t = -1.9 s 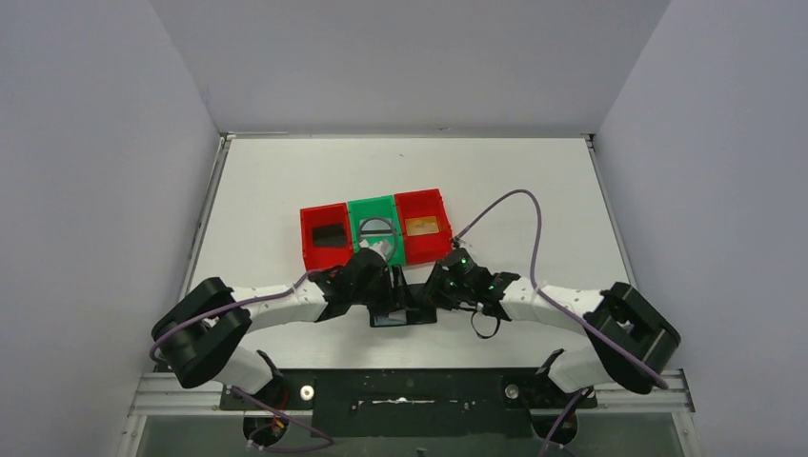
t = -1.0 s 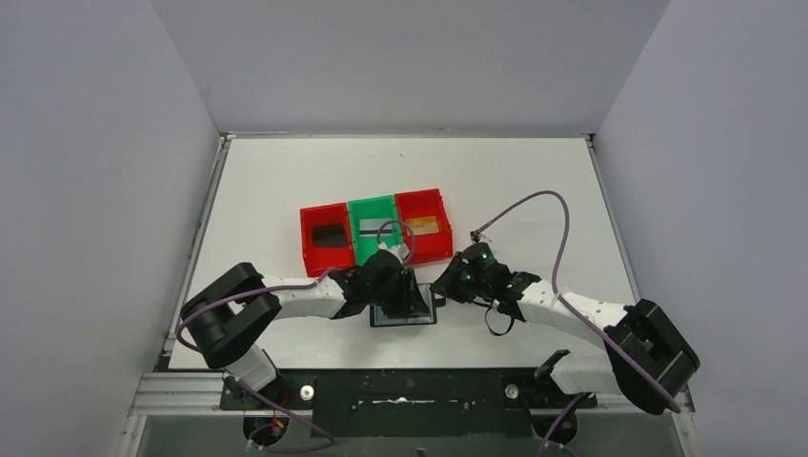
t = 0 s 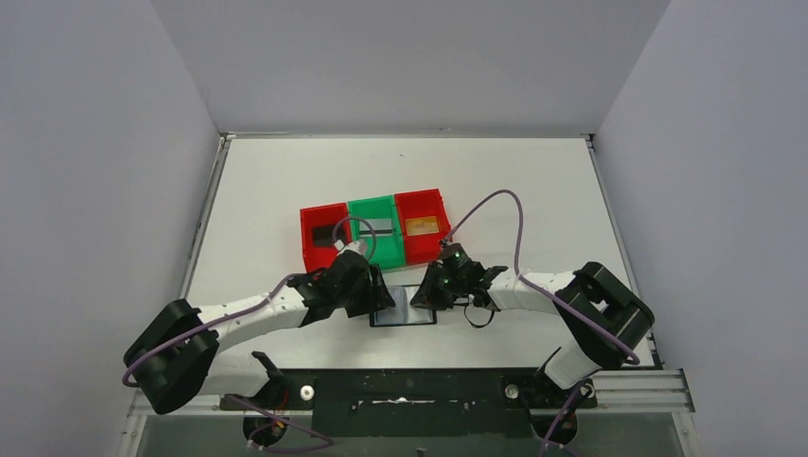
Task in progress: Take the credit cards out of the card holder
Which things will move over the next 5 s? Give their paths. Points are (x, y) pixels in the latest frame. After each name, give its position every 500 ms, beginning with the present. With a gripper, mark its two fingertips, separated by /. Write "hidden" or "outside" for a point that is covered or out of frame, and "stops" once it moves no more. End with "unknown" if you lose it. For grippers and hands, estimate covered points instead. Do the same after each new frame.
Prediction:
robot's left gripper: (378, 308)/(394, 304) (384, 312)/(397, 308) (386, 311)/(397, 309) (389, 310)/(396, 309) (380, 310)/(391, 308) (387, 300)/(400, 296) (388, 302)/(402, 299) (390, 302)/(403, 299) (391, 303)/(404, 299) (391, 304)/(405, 300) (411, 303)/(423, 300)

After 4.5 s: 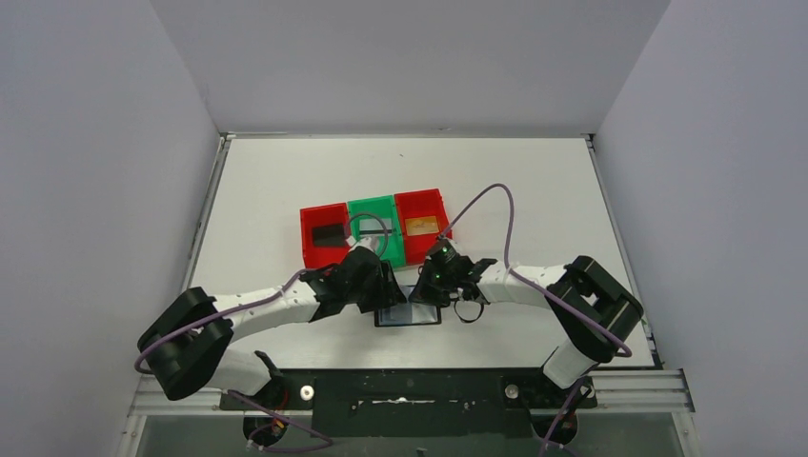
robot's left gripper: (391, 304)/(405, 301) (411, 303)/(423, 300) (424, 294)/(435, 292) (397, 289)/(408, 286) (406, 296)/(417, 294) (416, 305)/(427, 303) (414, 305)/(427, 303) (409, 301)/(424, 300) (412, 301)/(425, 300) (412, 301)/(419, 300) (407, 303)/(410, 302)
robot's right gripper: (409, 299)/(410, 299) (415, 289)/(421, 292) (454, 284)/(463, 290) (425, 291)/(429, 292) (429, 304)/(433, 306) (431, 303)/(433, 304) (430, 303)/(433, 304) (428, 302)/(431, 303) (428, 302)/(431, 303) (429, 303)/(429, 304) (424, 301)/(424, 301)

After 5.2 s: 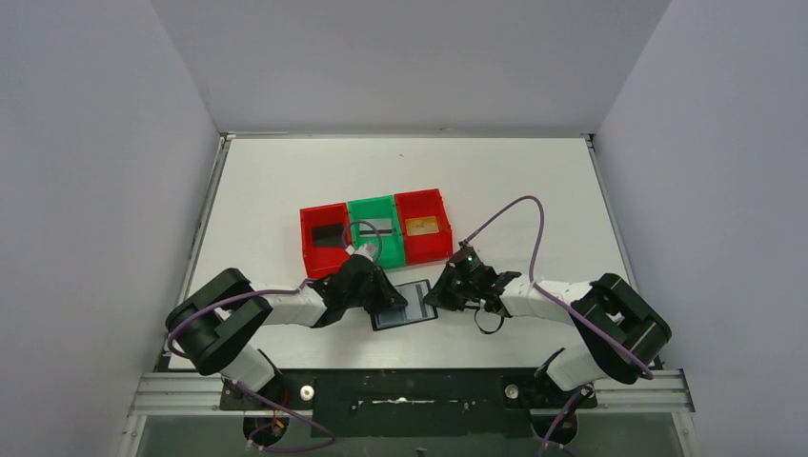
silver card with black stripe: (414, 302) (414, 302) (412, 303) (408, 304) (403, 305) (400, 307) (400, 307) (400, 307) (395, 308) (383, 299) (375, 274)
robot's left gripper: (407, 303)/(408, 303) (407, 302)/(407, 302) (407, 300)/(407, 300) (401, 306)/(401, 306) (395, 309)/(395, 309) (393, 310)/(393, 310) (386, 311)/(398, 306) (395, 310)/(406, 304) (396, 310)/(396, 310) (380, 308)/(380, 308) (368, 275)/(368, 275)
robot's right gripper: (424, 301)/(425, 301) (424, 301)/(425, 301) (424, 301)/(425, 301) (423, 300)/(424, 301) (419, 301)/(420, 301) (413, 303)/(415, 303) (406, 304)/(411, 305) (409, 304)/(412, 305) (409, 304)/(412, 305) (408, 299)/(415, 301) (402, 259)/(416, 262)

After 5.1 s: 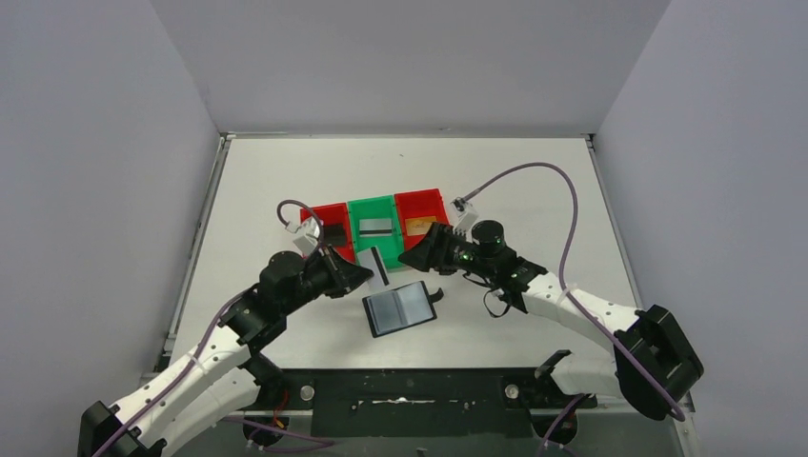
silver card with black stripe: (372, 268) (381, 264) (384, 262) (384, 252) (381, 229) hidden hidden hidden hidden hidden (379, 227)
robot's left gripper: (372, 271)/(372, 271) (385, 269)/(385, 269) (383, 265)/(383, 265) (375, 264)/(382, 264) (318, 274)/(337, 262) (299, 289)/(320, 273) (295, 291)/(316, 274) (292, 289)/(312, 272) (291, 289)/(312, 272) (293, 290)/(312, 272) (277, 290)/(295, 269)
robot's right gripper: (399, 258)/(414, 260) (386, 261)/(390, 261) (387, 259)/(388, 258) (390, 261)/(390, 261) (389, 216)/(389, 216) (383, 234)/(383, 234) (378, 228)/(378, 228) (375, 229)/(375, 228) (379, 231)/(379, 220) (370, 214)/(376, 201) (336, 222)/(338, 221)

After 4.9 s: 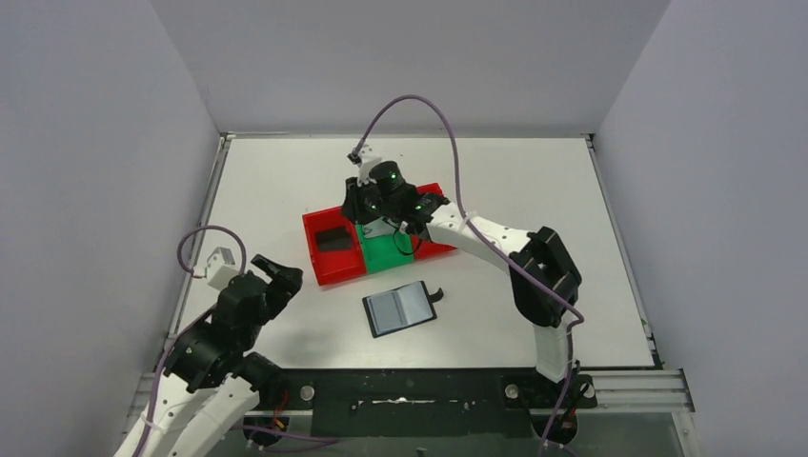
robot's left gripper: (281, 291)/(299, 271) (271, 291)/(288, 270) (269, 291)/(285, 270) (268, 291)/(285, 270) (268, 291)/(285, 270) (268, 291)/(285, 270) (268, 291)/(285, 270) (273, 290)/(291, 270) (301, 289)/(322, 272) (304, 289)/(324, 272) (309, 291)/(328, 274)
robot's right gripper: (339, 212)/(341, 211) (330, 246)/(332, 245) (331, 255)/(334, 254) (334, 256)/(336, 255) (336, 247)/(340, 245) (337, 234)/(343, 230) (334, 229)/(344, 222) (344, 213)/(363, 205) (379, 310)/(404, 302) (372, 312)/(394, 305) (382, 308)/(387, 306)

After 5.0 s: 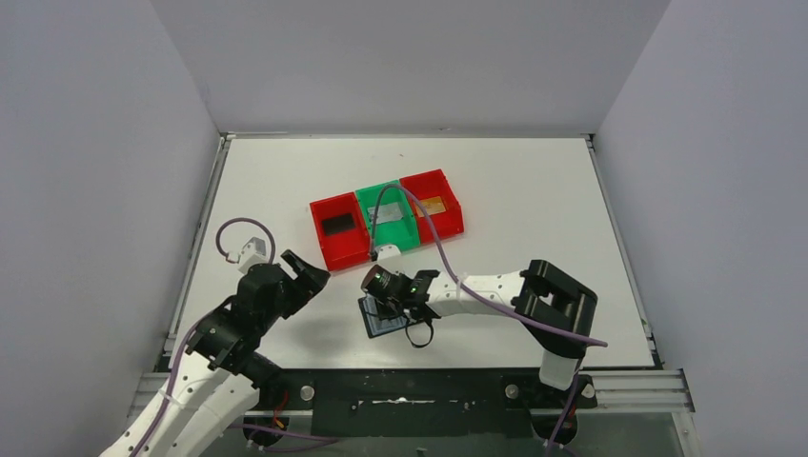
robot's left gripper: (308, 290)/(327, 274) (338, 292)/(357, 278) (379, 297)/(395, 288) (393, 293)/(408, 286) (359, 292)/(372, 284) (328, 292)/(340, 281) (326, 293)/(338, 282) (332, 295)/(344, 285) (351, 297)/(364, 287) (373, 301)/(386, 291) (392, 300)/(401, 294)
robot's right gripper: (382, 308)/(388, 306) (391, 301)/(395, 301) (399, 300)/(406, 301) (423, 288)/(432, 290) (381, 298)/(399, 297) (371, 311)/(392, 304) (377, 309)/(388, 305) (386, 304)/(386, 304) (394, 302)/(394, 302) (399, 300)/(399, 300) (401, 300)/(401, 300)

